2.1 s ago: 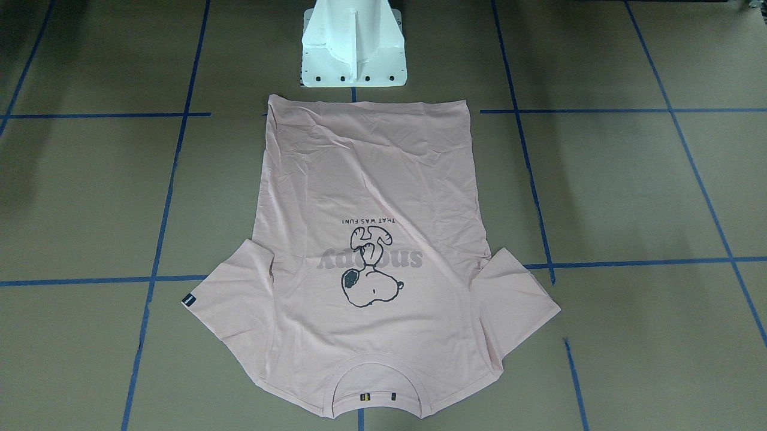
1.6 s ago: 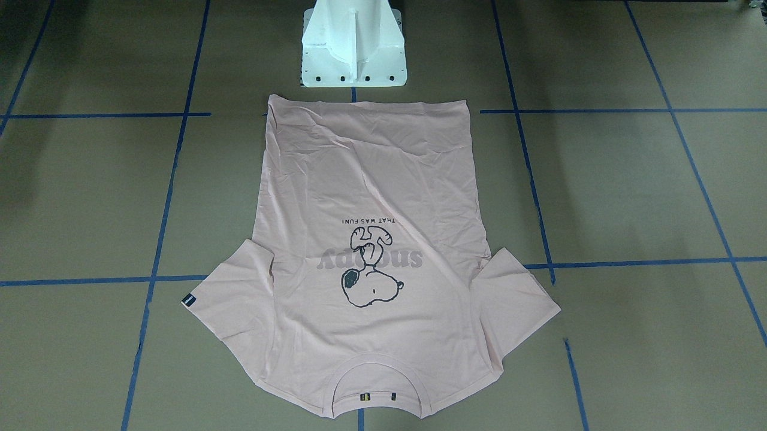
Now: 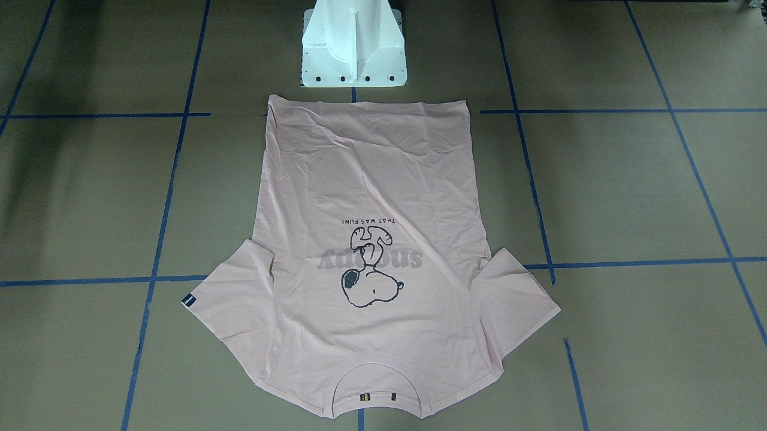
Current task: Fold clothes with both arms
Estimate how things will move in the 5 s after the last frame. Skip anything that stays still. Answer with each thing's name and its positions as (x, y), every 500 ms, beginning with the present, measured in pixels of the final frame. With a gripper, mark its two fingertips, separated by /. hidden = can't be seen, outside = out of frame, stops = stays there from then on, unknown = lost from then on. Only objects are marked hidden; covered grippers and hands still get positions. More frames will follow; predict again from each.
robot's right gripper: outside (88, 294)/(41, 304) (187, 303)/(149, 307) (198, 304)/(166, 306) (208, 299)/(179, 300) (202, 303)/(175, 303) (202, 308)/(183, 308) (205, 306)/(203, 306) (259, 296)/(257, 296) (309, 294)/(307, 294) (331, 297)/(306, 293)

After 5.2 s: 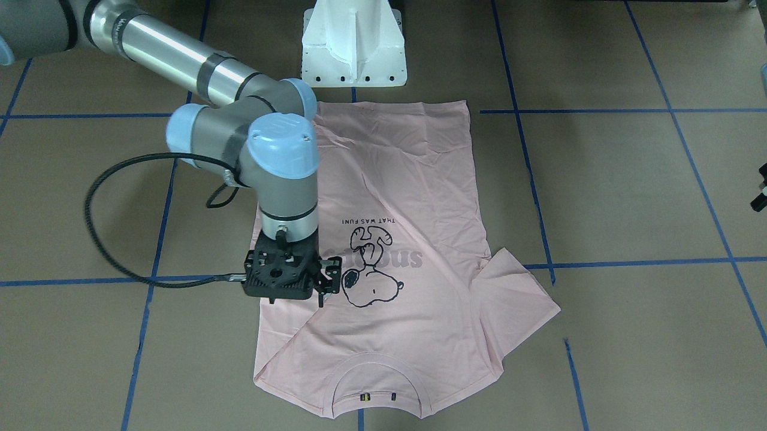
robot's left gripper: outside/(754, 210) (712, 260)/(666, 244) (625, 304)/(591, 301) (595, 320)/(566, 319) (579, 317)/(553, 315) (568, 312)/(544, 310) (560, 310)/(546, 309) (549, 309)/(549, 309) (522, 306)/(522, 306) (450, 311)/(450, 311) (430, 313)/(427, 314)
robot's right gripper: (317, 304)/(277, 301) (153, 307)/(90, 319) (60, 294)/outside stops

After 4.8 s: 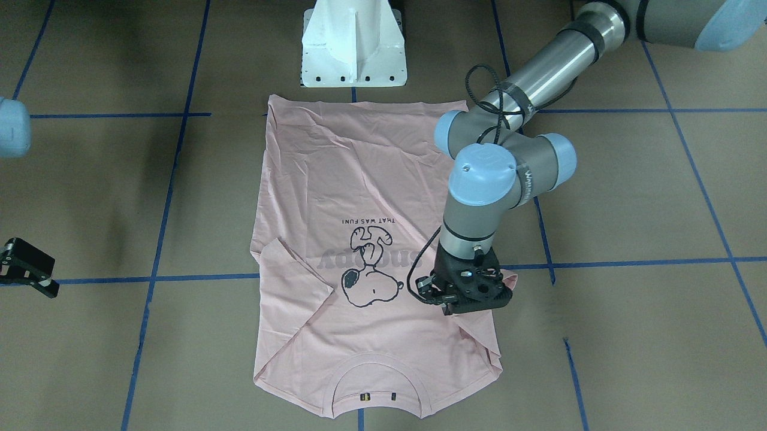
robot's left gripper: (432, 314)/(432, 314) (441, 308)/(420, 309) (508, 293)/(461, 284) (516, 297)/(485, 293) (509, 302)/(490, 299) (499, 300)/(489, 299) (488, 295)/(485, 294) (476, 287)/(475, 287) (457, 270)/(456, 270) (440, 256)/(435, 255) (461, 240)/(422, 225)
robot's right gripper: (54, 293)/outside (56, 293)/outside (57, 293)/outside (57, 293)/outside (57, 293)/outside (57, 293)/outside (57, 293)/outside (57, 293)/outside (57, 293)/outside (57, 293)/outside (100, 279)/(42, 291)

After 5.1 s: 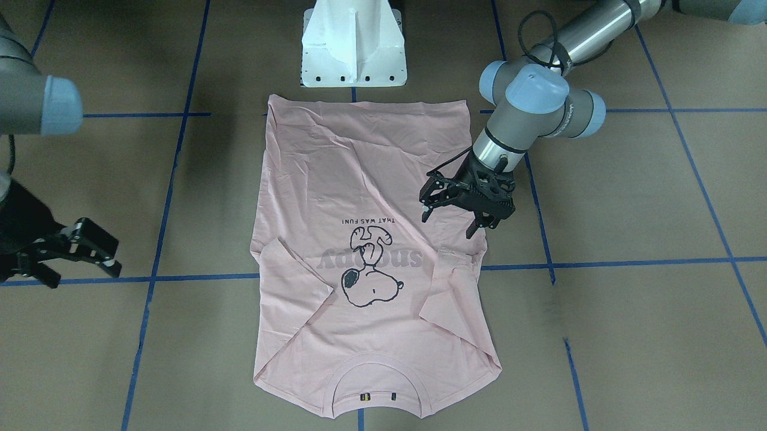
robot's left gripper: (466, 236)/(426, 220) (502, 184)/(462, 169) (484, 136)/(449, 128) (471, 120)/(449, 118) (468, 112)/(447, 111) (468, 111)/(447, 109) (466, 111)/(448, 110) (458, 111)/(456, 111) (456, 107)/(456, 107) (454, 103)/(453, 103) (472, 105)/(458, 105)
robot's right gripper: (119, 272)/(62, 282) (240, 176)/(195, 178) (291, 111)/(256, 110) (298, 102)/(262, 102) (298, 102)/(262, 102) (298, 102)/(262, 102) (298, 102)/(262, 102) (299, 102)/(262, 101) (297, 101)/(270, 99) (288, 108)/(266, 106) (290, 107)/(268, 104)

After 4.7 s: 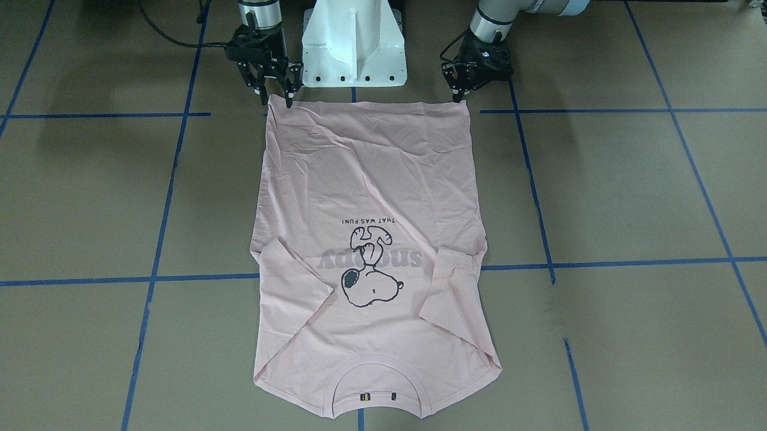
pink Snoopy T-shirt: (373, 260) (373, 260) (373, 260) (373, 260) (373, 260) (373, 260) (372, 258) (370, 229) (367, 200) stops
robot's left gripper: (455, 103)/(455, 103) (476, 105)/(458, 105) (467, 110)/(448, 109) (458, 110)/(453, 109) (457, 110)/(456, 110) (456, 109)/(455, 109) (455, 108)/(455, 108) (455, 105)/(454, 105) (469, 41)/(469, 41) (477, 29)/(477, 29) (520, 127)/(519, 127)
robot's right gripper: (289, 108)/(267, 105) (291, 107)/(268, 104) (291, 106)/(268, 104) (290, 105)/(267, 103) (288, 106)/(266, 103) (283, 106)/(264, 104) (278, 105)/(268, 104) (277, 97)/(277, 97) (249, 46)/(249, 46) (232, 24)/(231, 24) (220, 116)/(220, 116)

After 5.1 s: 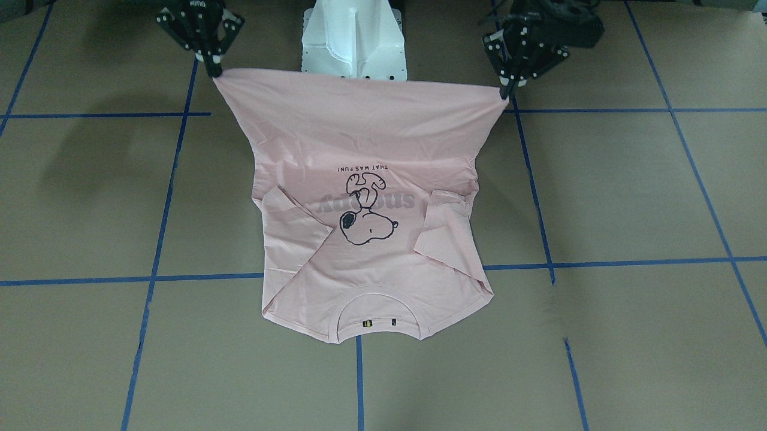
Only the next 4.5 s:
pink Snoopy T-shirt: (368, 201) (371, 237) (374, 253) (375, 255) (375, 255) (375, 255) (375, 255) (376, 256) (382, 258) (388, 260)
robot's left gripper: (523, 140)/(522, 140) (523, 227)/(522, 227) (525, 284)/(524, 284) (508, 282)/(506, 282) (537, 241)/(496, 234) (527, 197)/(490, 194) (493, 188)/(474, 187) (481, 182)/(465, 181) (469, 180)/(468, 180) (489, 195)/(489, 195)
robot's right gripper: (223, 136)/(223, 136) (240, 246)/(240, 246) (254, 303)/(254, 303) (260, 303)/(258, 302) (252, 290)/(212, 292) (228, 270)/(175, 279) stops

